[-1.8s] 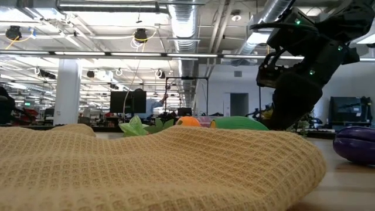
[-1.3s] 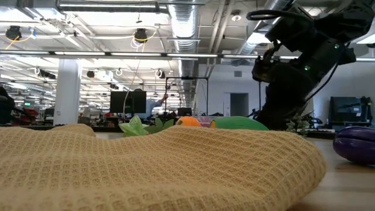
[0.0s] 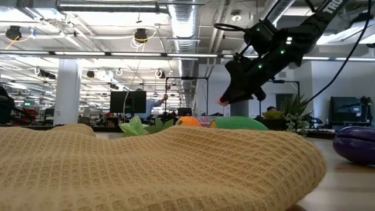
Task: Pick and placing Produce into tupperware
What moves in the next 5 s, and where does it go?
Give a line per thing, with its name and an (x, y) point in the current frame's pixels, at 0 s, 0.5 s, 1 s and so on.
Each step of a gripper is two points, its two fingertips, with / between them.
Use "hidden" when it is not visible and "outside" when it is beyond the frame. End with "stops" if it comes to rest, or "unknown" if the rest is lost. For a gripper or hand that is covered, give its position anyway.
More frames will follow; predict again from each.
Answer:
robot's left gripper: outside outside outside outside outside (111, 4)/(112, 4) (111, 29)/(110, 35) (110, 24)/(111, 28) stops
robot's right gripper: (220, 101)/(224, 103) (225, 104)/(230, 106) (224, 104)/(229, 107) (223, 103)/(230, 107) (219, 97)/(222, 105) (220, 91)/(221, 101) (237, 88)/(236, 103) (247, 109)/(246, 117) (246, 125)/(243, 131) (245, 133)/(242, 138) (267, 125)/(265, 131)

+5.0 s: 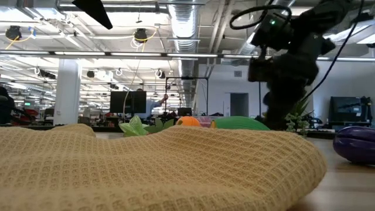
small red peach: hidden hidden hidden hidden hidden hidden hidden (351, 111) (286, 57) (251, 48) (232, 73)
robot's left gripper: (109, 24)/(111, 29) (109, 23)/(112, 28) (109, 22)/(113, 27) (110, 22)/(115, 27) (110, 22)/(115, 27) (110, 22)/(115, 27) (110, 22)/(115, 27) (110, 22)/(115, 27) (110, 22)/(115, 27) (111, 21)/(116, 26) (111, 19)/(118, 24)
robot's right gripper: (267, 125)/(265, 131) (350, 88)/(341, 97) outside outside outside outside outside (351, 116)/(347, 119) (276, 51)/(277, 58) (244, 46)/(247, 50) (224, 75)/(228, 78)

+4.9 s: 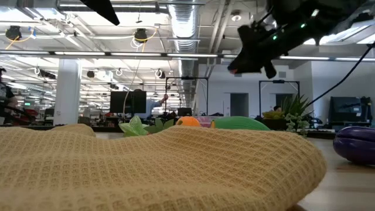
small red peach: (234, 69) (222, 93) (218, 111) hidden hidden hidden hidden hidden hidden hidden hidden
robot's left gripper: (111, 20)/(118, 25) (111, 20)/(118, 24) (111, 20)/(119, 23) (111, 19)/(119, 23) (111, 20)/(118, 24) (134, 27)/(127, 31) (144, 73)/(126, 73) (139, 110)/(110, 108) (155, 106)/(124, 105) (165, 103)/(130, 103) (162, 125)/(124, 126)
robot's right gripper: (227, 69)/(231, 72) (212, 93)/(216, 96) (214, 116)/(219, 117) (210, 110)/(219, 113) (210, 72)/(217, 77) (225, 16)/(227, 27) (253, 9)/(253, 23) outside/(272, 14) outside/(277, 9) stops

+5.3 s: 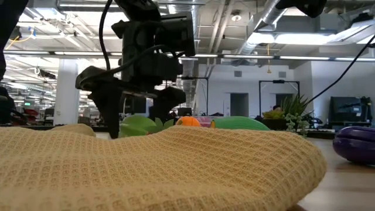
light green starfruit: (138, 128) (139, 128) (139, 128) (141, 126) (153, 110) (180, 85) (204, 75) (213, 75) (216, 88) (215, 104) (219, 103)
robot's left gripper: (154, 141)/(114, 140) (155, 140)/(118, 139) (150, 140)/(126, 140) (148, 139)/(128, 139) (152, 121)/(136, 115) (183, 90)/(171, 82) (210, 81)/(207, 79) (216, 77)/(216, 77) (218, 103)/(220, 103) (216, 107)/(221, 107) (220, 107)/(225, 106)
robot's right gripper: outside/(277, 8) outside/(276, 11) outside/(276, 11) outside/(275, 11) outside/(275, 11) outside/(275, 11) (276, 1)/(275, 13) (274, 2)/(274, 14) (274, 2)/(274, 14) (274, 12)/(275, 23) (275, 16)/(276, 26)

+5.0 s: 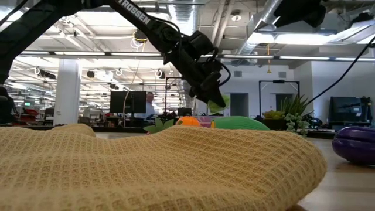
round orange fruit: (188, 127) (188, 127) (188, 127) (188, 127) (188, 127) (188, 127) (188, 127) (188, 127) (184, 127) (180, 127) (179, 127)
robot's left gripper: (220, 107)/(225, 106) (217, 107)/(225, 106) (218, 93)/(223, 88) (206, 92)/(204, 85) (202, 89)/(192, 78) (201, 92)/(180, 89) (202, 104)/(179, 105) (203, 113)/(179, 113) (205, 112)/(179, 113) (195, 128)/(169, 129) (196, 128)/(172, 130)
robot's right gripper: (275, 16)/(276, 26) (275, 16)/(276, 26) (273, 21)/(275, 30) (274, 24)/(275, 33) (270, 26)/(273, 33) (270, 26)/(273, 33) (273, 21)/(275, 29) stops

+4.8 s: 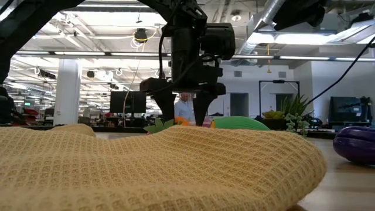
round orange fruit: (178, 127) (181, 127) (184, 127) (185, 127) (184, 127) (183, 127) (183, 127) (185, 123) (188, 116) (205, 93) (214, 85)
robot's left gripper: (198, 128)/(172, 130) (188, 128)/(169, 130) (191, 129)/(172, 130) (197, 129)/(174, 130) (198, 129)/(176, 130) (192, 129)/(169, 130) (189, 129)/(173, 129) (187, 129)/(175, 129) (188, 121)/(177, 121) (208, 93)/(202, 93) (213, 86)/(210, 88)

